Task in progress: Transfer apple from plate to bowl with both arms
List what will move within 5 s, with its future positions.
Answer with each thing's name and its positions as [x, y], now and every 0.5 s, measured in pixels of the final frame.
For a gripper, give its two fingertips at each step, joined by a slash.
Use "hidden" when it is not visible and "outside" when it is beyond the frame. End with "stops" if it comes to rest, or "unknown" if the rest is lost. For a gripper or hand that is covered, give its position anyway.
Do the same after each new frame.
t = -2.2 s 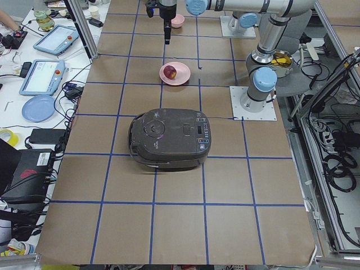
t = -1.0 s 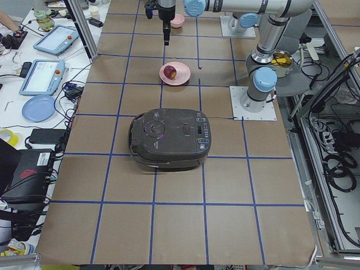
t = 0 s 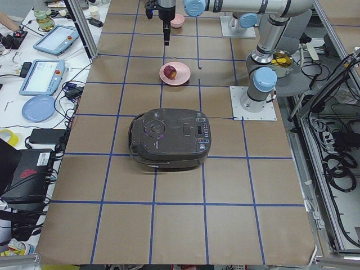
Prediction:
red apple: [170, 72] [170, 72] [170, 72] [170, 72] [170, 72] [170, 72] [170, 72] [170, 72] [169, 69] [166, 64] [164, 60]
robot's left gripper: [167, 47]/[167, 36] [167, 47]/[167, 36] [167, 47]/[167, 36] [167, 48]/[166, 37] [170, 58]/[165, 48] [174, 65]/[166, 57] [174, 74]/[165, 66] [174, 78]/[166, 70] [170, 77]/[165, 71] [164, 71]/[162, 64] [162, 66]/[162, 58]
robot's right gripper: outside outside outside outside [168, 1]/outside [177, 21]/[178, 14] [178, 24]/[178, 20] [177, 23]/[177, 22] [175, 31]/[175, 30] [177, 38]/[177, 37] [176, 38]/[176, 34]

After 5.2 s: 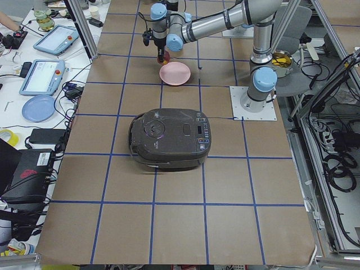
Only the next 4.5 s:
red apple: [163, 57] [168, 48] [172, 39] [177, 39] stops
robot's left gripper: [162, 63]/[162, 55] [165, 51]/[165, 43] [172, 44]/[171, 37] [176, 42]/[175, 35] [177, 45]/[176, 36] [174, 44]/[173, 34] [165, 56]/[166, 46] [164, 53]/[165, 42] [167, 44]/[167, 33] [166, 44]/[166, 33]
robot's right gripper: [171, 33]/[172, 27] [165, 3]/outside outside outside outside outside stops

